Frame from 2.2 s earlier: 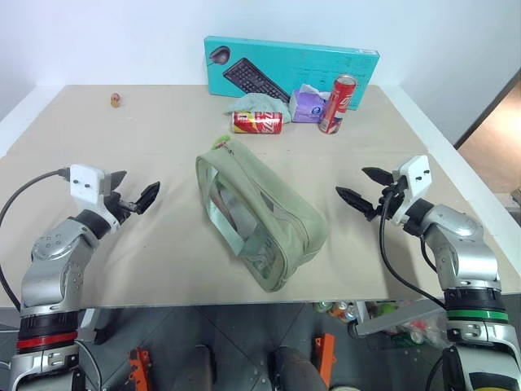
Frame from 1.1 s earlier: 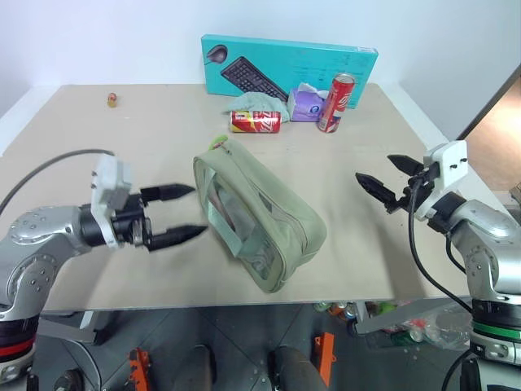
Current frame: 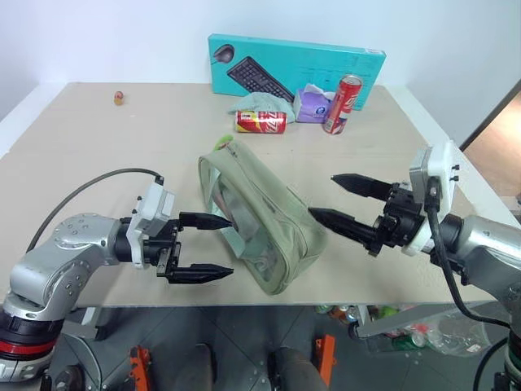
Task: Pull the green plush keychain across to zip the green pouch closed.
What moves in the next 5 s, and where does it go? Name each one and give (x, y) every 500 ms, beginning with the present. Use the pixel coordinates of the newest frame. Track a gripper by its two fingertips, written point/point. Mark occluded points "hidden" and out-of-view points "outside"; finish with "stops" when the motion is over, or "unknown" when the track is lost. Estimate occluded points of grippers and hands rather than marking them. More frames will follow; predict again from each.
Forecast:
green pouch with clear window: (260, 213) (261, 213) (263, 212) (272, 198) (283, 181) (286, 182) (286, 182) (284, 178) (282, 173) (275, 173) (271, 183)
green plush keychain: (221, 147) (222, 147) (223, 147) (220, 146) (218, 145) (221, 147) (221, 147) (219, 147) (217, 146) (205, 148) (199, 159)
left gripper: (233, 224)/(234, 270) (242, 222)/(242, 271) (243, 220)/(243, 270) (245, 219)/(246, 268) (247, 218)/(249, 266) (249, 215)/(252, 264) (252, 192)/(261, 237) (252, 182)/(264, 225) (250, 182)/(262, 224) (233, 170)/(249, 209) (215, 155)/(234, 190)
right gripper: (331, 178)/(308, 209) (315, 212)/(296, 240) (320, 211)/(303, 226) (332, 185)/(323, 194) (346, 140)/(342, 157) (366, 120)/(348, 151) (352, 154)/(333, 182) (344, 164)/(329, 183) (342, 158)/(332, 166) (336, 154)/(327, 162) (334, 166)/(324, 174)

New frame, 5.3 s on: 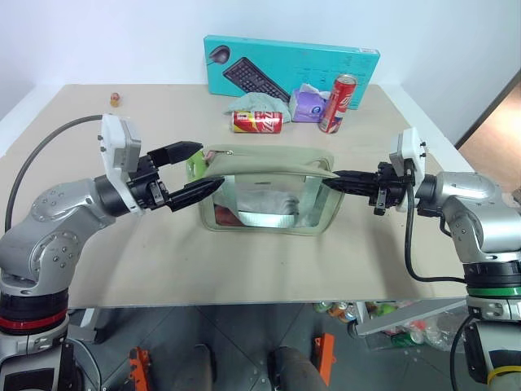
green plush keychain: (196, 166) (199, 168) (196, 166) (196, 166) (196, 166) (196, 166) (200, 162) (219, 152) (239, 141) (247, 144) (246, 150)
left gripper: (204, 146)/(225, 178) (206, 151)/(227, 185) (231, 184)/(239, 227) (206, 156)/(221, 191) (201, 152)/(213, 182) (195, 147)/(205, 174) (198, 141)/(203, 160) (217, 132)/(221, 146) (236, 122)/(238, 132) (241, 125)/(244, 141) (233, 129)/(239, 157)
right gripper: (332, 173)/(322, 181) (333, 167)/(326, 187) (339, 174)/(331, 190) (342, 178)/(331, 186) stops

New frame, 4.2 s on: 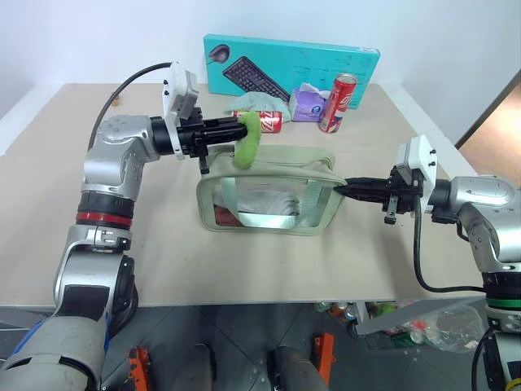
green plush keychain: (247, 140) (246, 146) (245, 153) (237, 160) (234, 160) (234, 160) (237, 159) (241, 158) (244, 158) (244, 156) (247, 139)
left gripper: (245, 122)/(247, 131) (238, 127)/(242, 147) (230, 131)/(236, 164) (209, 147)/(217, 178) (192, 161)/(205, 187) (193, 171)/(210, 192) (200, 174)/(211, 185) (207, 175)/(213, 180) (210, 176)/(217, 181) stops
right gripper: (343, 180)/(333, 188) (342, 178)/(333, 187) (342, 176)/(332, 185) (338, 176)/(328, 185) (335, 175)/(325, 184) (335, 176)/(325, 185) (335, 172)/(327, 189) (307, 151)/(297, 186) (261, 130)/(246, 179) (254, 146)/(243, 176) (256, 145)/(251, 152)

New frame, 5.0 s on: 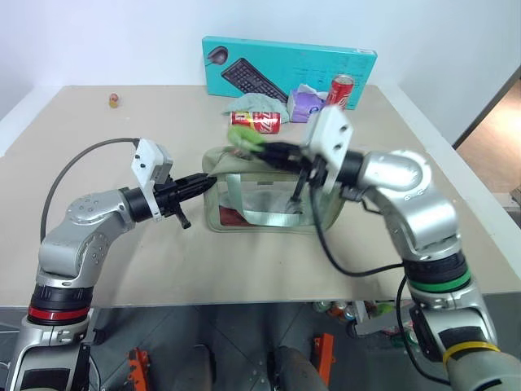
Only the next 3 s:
green pouch with clear window: (274, 189) (275, 185) (275, 180) (271, 174) (269, 175) stops
green plush keychain: (247, 139) (281, 126) (323, 119) (377, 149) (347, 202) (338, 212) (337, 204)
left gripper: (211, 174)/(217, 179) (211, 166)/(217, 171) (210, 159)/(217, 162) (206, 155)/(213, 157) (204, 157)/(211, 159) (200, 155)/(210, 160) (175, 133)/(204, 151)
right gripper: (256, 145)/(251, 152) (292, 127)/(287, 135) (336, 117)/(331, 125) (387, 147)/(381, 153) (349, 200)/(344, 204) (341, 194)/(331, 202) (399, 135)/(366, 159)

